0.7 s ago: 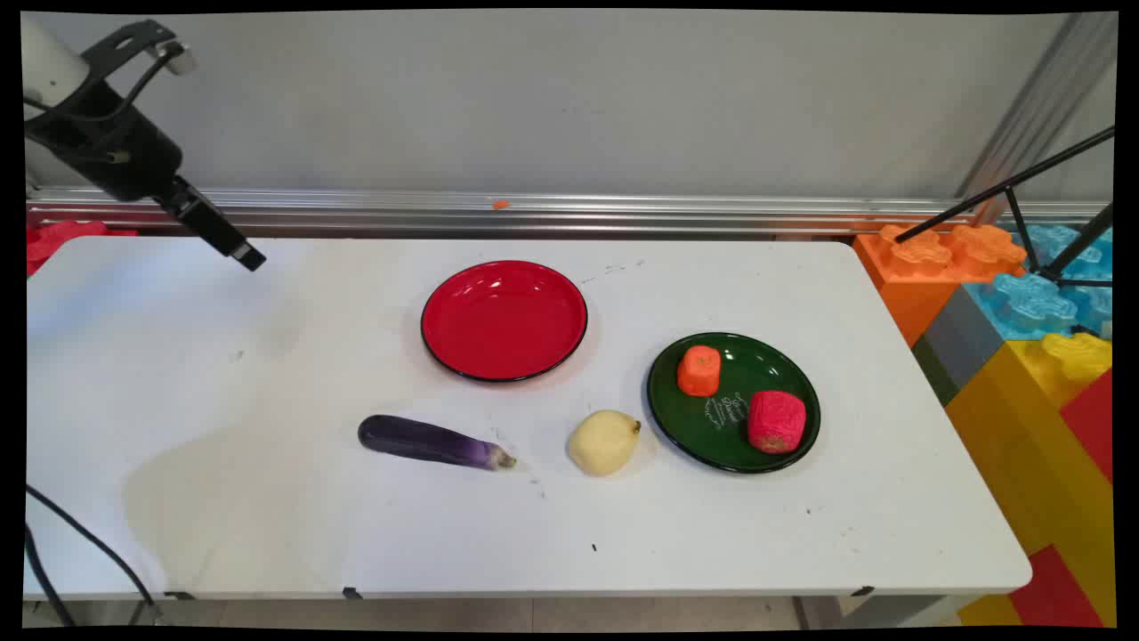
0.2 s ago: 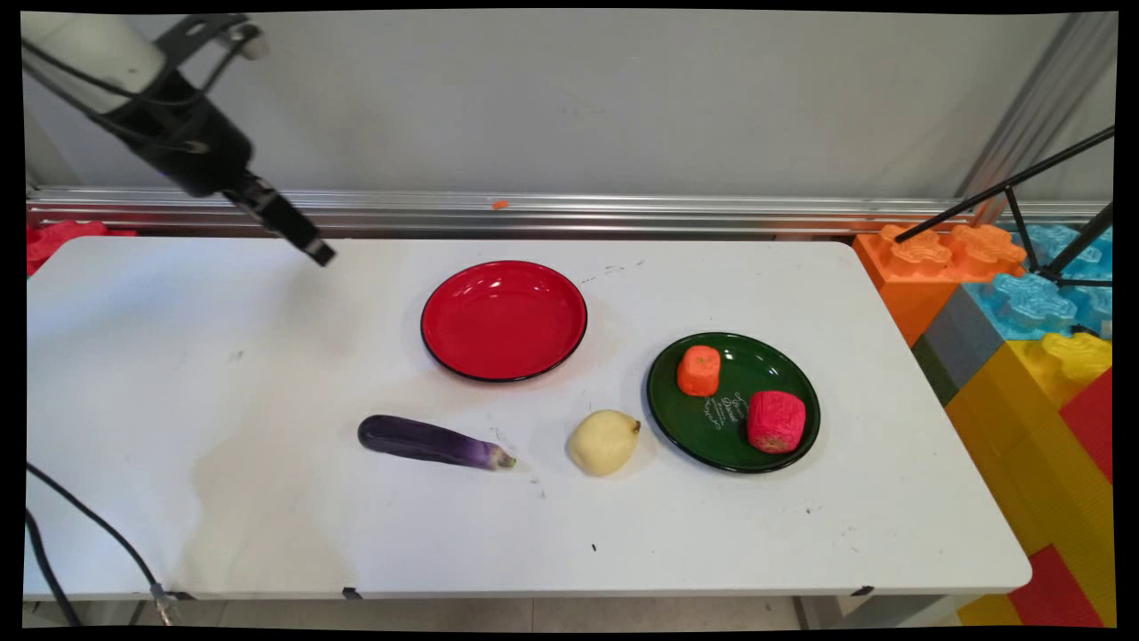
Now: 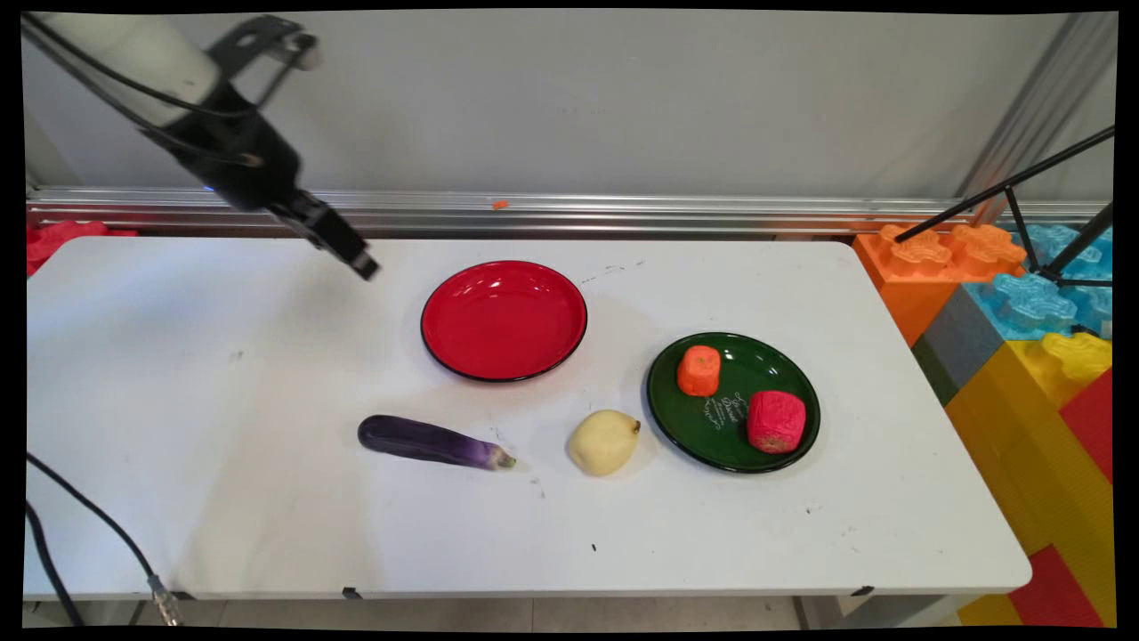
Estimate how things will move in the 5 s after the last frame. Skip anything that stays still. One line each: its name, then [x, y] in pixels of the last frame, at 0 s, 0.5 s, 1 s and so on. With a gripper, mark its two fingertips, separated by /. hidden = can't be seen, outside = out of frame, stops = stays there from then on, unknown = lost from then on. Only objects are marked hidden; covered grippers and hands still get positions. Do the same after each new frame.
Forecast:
orange carrot piece: [699, 370] [699, 370] [699, 370] [699, 370] [699, 370] [699, 370] [701, 372] [707, 377] [712, 372] [726, 334] [661, 327]
black robot gripper: [368, 276]/[376, 265] [493, 303]/[502, 289] [618, 331]/[628, 313] [687, 352]/[700, 336] [700, 363]/[722, 357] [694, 364]/[733, 373] [698, 366]/[735, 377] [705, 368]/[730, 376] [711, 362]/[736, 368] [732, 325]/[753, 324] [672, 323]/[685, 318]

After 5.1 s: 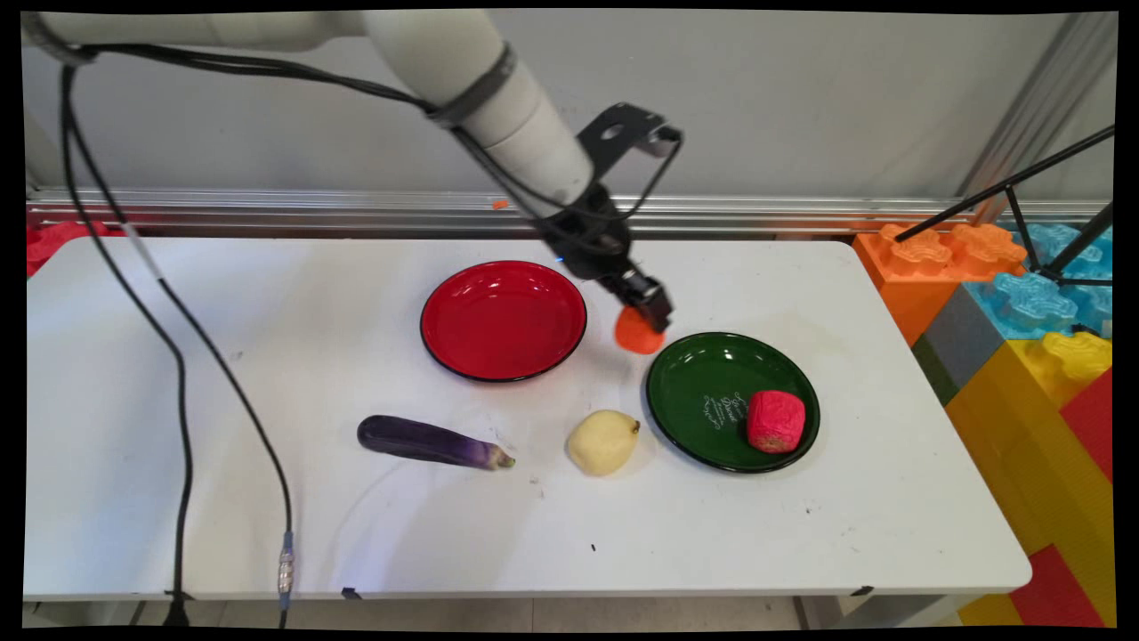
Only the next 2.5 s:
orange carrot piece: [641, 328] [593, 357] [555, 385] [543, 404] [539, 412] [537, 415]
black robot gripper: [653, 324]/[664, 319] [607, 360]/[613, 348] [569, 392]/[571, 376] [556, 411]/[559, 394] [551, 420]/[554, 402] [548, 426]/[552, 404]

